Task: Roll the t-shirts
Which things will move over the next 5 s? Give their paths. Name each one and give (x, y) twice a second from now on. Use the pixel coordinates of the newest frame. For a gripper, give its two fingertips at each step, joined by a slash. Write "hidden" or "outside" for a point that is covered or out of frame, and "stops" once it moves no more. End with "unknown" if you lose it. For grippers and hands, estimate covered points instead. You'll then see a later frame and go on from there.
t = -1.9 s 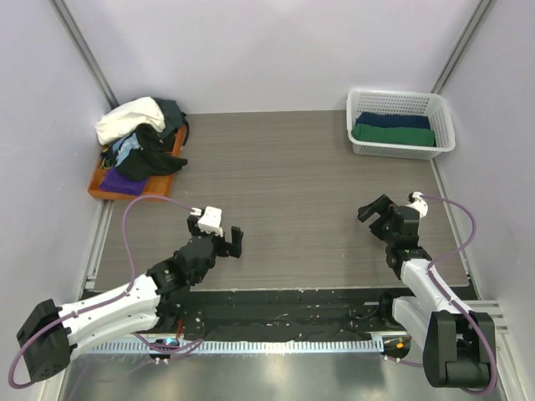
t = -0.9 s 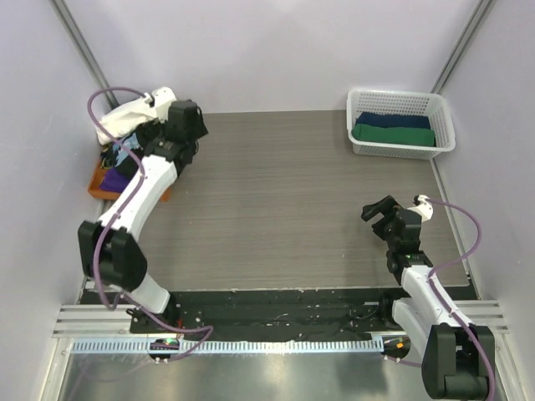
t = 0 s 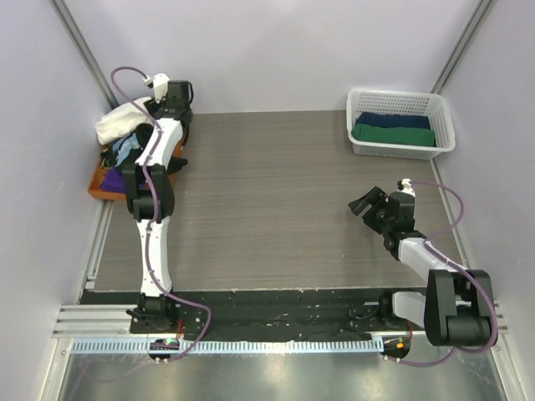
white t-shirt with floral print: (130, 119) (130, 119) (130, 119) (130, 119) (130, 119) (114, 96) (176, 124) (283, 185) (283, 185) (283, 184) (271, 195)
robot's left gripper: (157, 123)/(173, 114) (163, 117)/(163, 117) (153, 114)/(165, 109) (143, 115)/(157, 109) (149, 116)/(149, 116) (128, 68)/(128, 68) (214, 52)/(215, 52) (215, 178)/(237, 168) (223, 183)/(246, 178) (245, 158)/(245, 158) (271, 101)/(271, 101)
robot's right gripper: (351, 204)/(366, 215) (354, 202)/(369, 213) (356, 202)/(371, 213) (355, 202)/(372, 215) (356, 203)/(372, 215) (356, 202)/(372, 214) (357, 203)/(373, 215) (361, 203)/(377, 215) (347, 209)/(356, 215) (346, 209)/(355, 214) (349, 206)/(359, 211)

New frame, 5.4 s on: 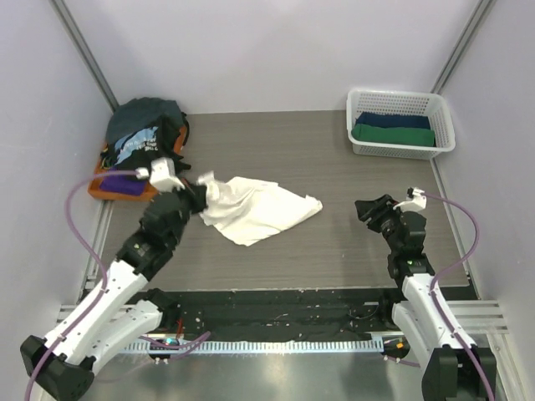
white t-shirt with floral print: (256, 208) (253, 209) (250, 210) (250, 211) (260, 206) (280, 195) (287, 216) (273, 168) (264, 138) (273, 205) (278, 206)
robot's left gripper: (204, 183)/(204, 183) (187, 216)/(187, 216) (186, 220)/(186, 220) (185, 218)/(185, 218) (191, 199)/(191, 199) (165, 157)/(165, 157) (152, 175)/(152, 175) (165, 127)/(165, 127) (116, 134)/(116, 134) (123, 130)/(123, 130) (196, 140)/(218, 133)
robot's right gripper: (357, 201)/(368, 207) (325, 217)/(332, 219) (319, 202)/(327, 206) (314, 205)/(314, 205) (343, 149)/(343, 149) (403, 121)/(403, 121) (415, 172)/(415, 172) (406, 130)/(406, 130) (422, 122)/(422, 122) (421, 129)/(421, 129) (364, 142)/(380, 156)

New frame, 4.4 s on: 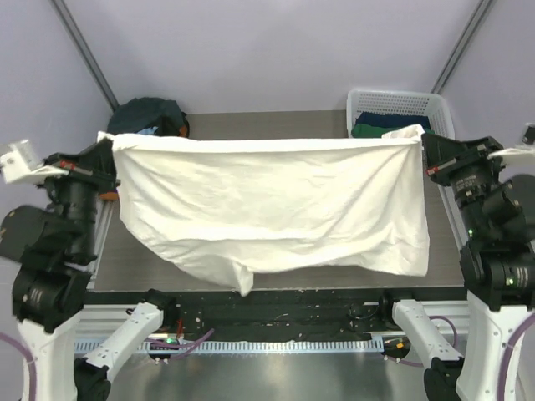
white t-shirt with floral print: (273, 205) (277, 206) (282, 208) (286, 209) (282, 205) (271, 193) (263, 181) stops
robot's left gripper: (110, 135)/(110, 135) (196, 136)/(218, 130) (201, 172)/(201, 172) (220, 199)/(220, 199) (228, 211)/(228, 211) (218, 188)/(218, 188) (214, 170)/(216, 169) (191, 220)/(202, 214) (188, 243)/(198, 235) (187, 253)/(197, 243) (194, 262)/(203, 254)
robot's right gripper: (427, 132)/(427, 132) (363, 140)/(379, 155) (370, 181)/(370, 181) (373, 205)/(373, 205) (358, 213)/(358, 213) (326, 183)/(326, 183) (336, 171)/(344, 175) (379, 200)/(389, 210) (366, 201)/(374, 210) (371, 205)/(371, 205) (372, 203)/(372, 203)

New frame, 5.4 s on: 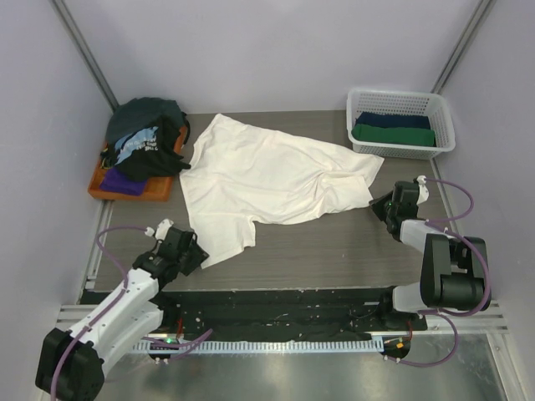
white t-shirt with floral print: (264, 179) (267, 178) (270, 177) (268, 174) (268, 174) (268, 175) (268, 174) (275, 178) (280, 181) stops
robot's left gripper: (198, 263)/(207, 255) (201, 251)/(201, 251) (193, 211)/(193, 211) (191, 193)/(191, 193) (191, 194)/(191, 194) (192, 197)/(192, 197) (191, 197)/(191, 197) (187, 196)/(187, 196) stops
robot's right gripper: (372, 203)/(372, 203) (377, 200)/(377, 200) (379, 194)/(379, 195) (362, 189)/(371, 198) (365, 189)/(374, 197) (367, 191)/(369, 193) (372, 187)/(372, 187) (378, 217)/(378, 217) (376, 236)/(380, 242) (376, 233)/(380, 238) (374, 219)/(374, 219)

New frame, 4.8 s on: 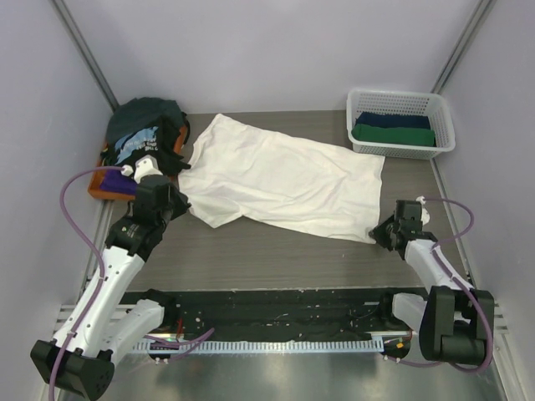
robot's right gripper: (372, 233)/(372, 233) (370, 215)/(372, 217) (375, 215)/(382, 222) (378, 216)/(378, 217) (379, 206)/(379, 206) (376, 197)/(385, 206) (374, 207)/(375, 208) (377, 199)/(377, 199) (374, 188)/(379, 193) (381, 207)/(387, 213) (366, 228)/(378, 245)

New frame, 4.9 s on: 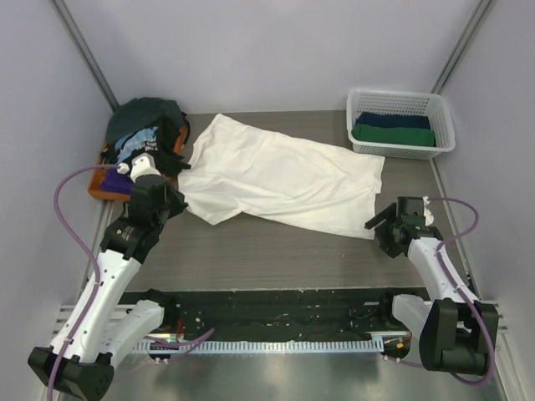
white t-shirt with floral print: (278, 179) (278, 179) (278, 179) (272, 171) (245, 147) (239, 177) (257, 173) (269, 147) (270, 151) (264, 184) (264, 190)
robot's left gripper: (181, 194)/(181, 194) (180, 195)/(180, 195) (180, 195)/(180, 195) (177, 187)/(177, 187) (103, 103)/(103, 103) (69, 68)/(69, 68) (176, 70)/(176, 70) (124, 5)/(124, 5) (178, 169)/(178, 169) (174, 218)/(174, 218) (181, 216)/(181, 216)
robot's right gripper: (367, 227)/(381, 245) (363, 223)/(371, 240) (369, 233)/(371, 237) (376, 210)/(376, 210) (407, 104)/(407, 104) (432, 99)/(432, 99) (375, 118)/(375, 118) (416, 65)/(416, 65) (373, 176)/(373, 176) (368, 227)/(368, 227) (363, 235)/(363, 235)

